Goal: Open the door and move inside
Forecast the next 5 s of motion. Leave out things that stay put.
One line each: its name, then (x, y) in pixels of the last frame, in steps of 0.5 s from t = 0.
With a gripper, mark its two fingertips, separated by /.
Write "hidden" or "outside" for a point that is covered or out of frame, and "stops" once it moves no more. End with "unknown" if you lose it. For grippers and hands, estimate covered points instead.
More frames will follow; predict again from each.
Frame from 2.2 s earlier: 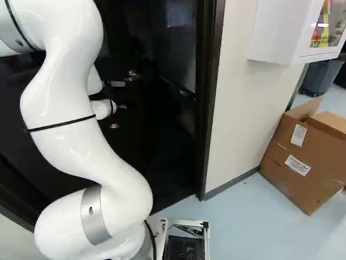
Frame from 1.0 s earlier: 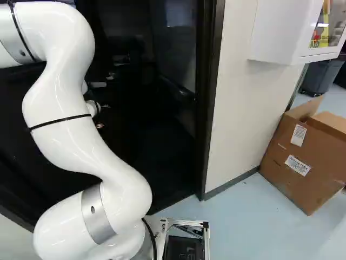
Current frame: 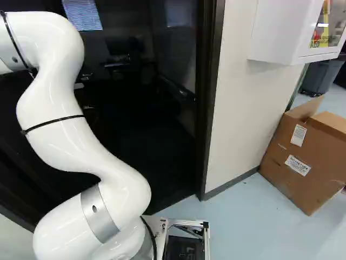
dark door with metal handle: (49, 103) (44, 103) (39, 104) (35, 106) (32, 109) stops
gripper: (73, 96)/(91, 95) (64, 96)/(81, 95) (59, 96)/(77, 95) (59, 96)/(77, 95) (64, 97)/(82, 96) (68, 97)/(87, 96) (75, 97)/(95, 95) (83, 97)/(105, 96) (92, 99)/(116, 98) (100, 100)/(125, 99) (107, 100)/(133, 99)

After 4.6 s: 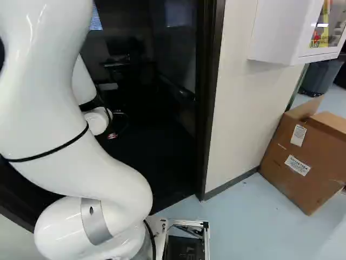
dark door with metal handle: (30, 110) (30, 110) (30, 110) (30, 110) (30, 110) (31, 110) (35, 109) (41, 109) (53, 108) (66, 109) (71, 114)
gripper: (102, 100)/(126, 99) (108, 100)/(135, 99) (116, 100)/(142, 99) (123, 99)/(151, 98) (129, 98)/(156, 98) stops

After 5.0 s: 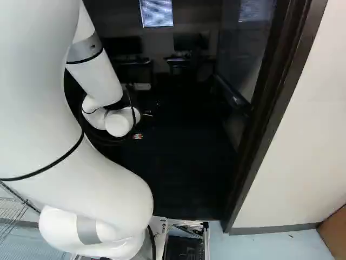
dark door with metal handle: (71, 114) (65, 118) (58, 124) (51, 132) (46, 140) (42, 150) (39, 160) (37, 171) (35, 183) (32, 195) (30, 204)

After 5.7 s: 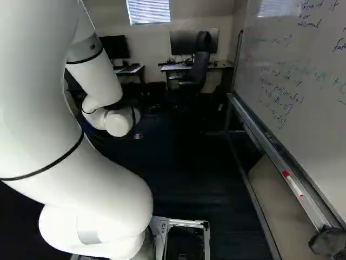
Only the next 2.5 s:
gripper: (130, 98)/(158, 98) (130, 98)/(158, 98) (130, 98)/(158, 98) (134, 103)/(163, 103) (137, 107)/(167, 107) (141, 112)/(172, 112)

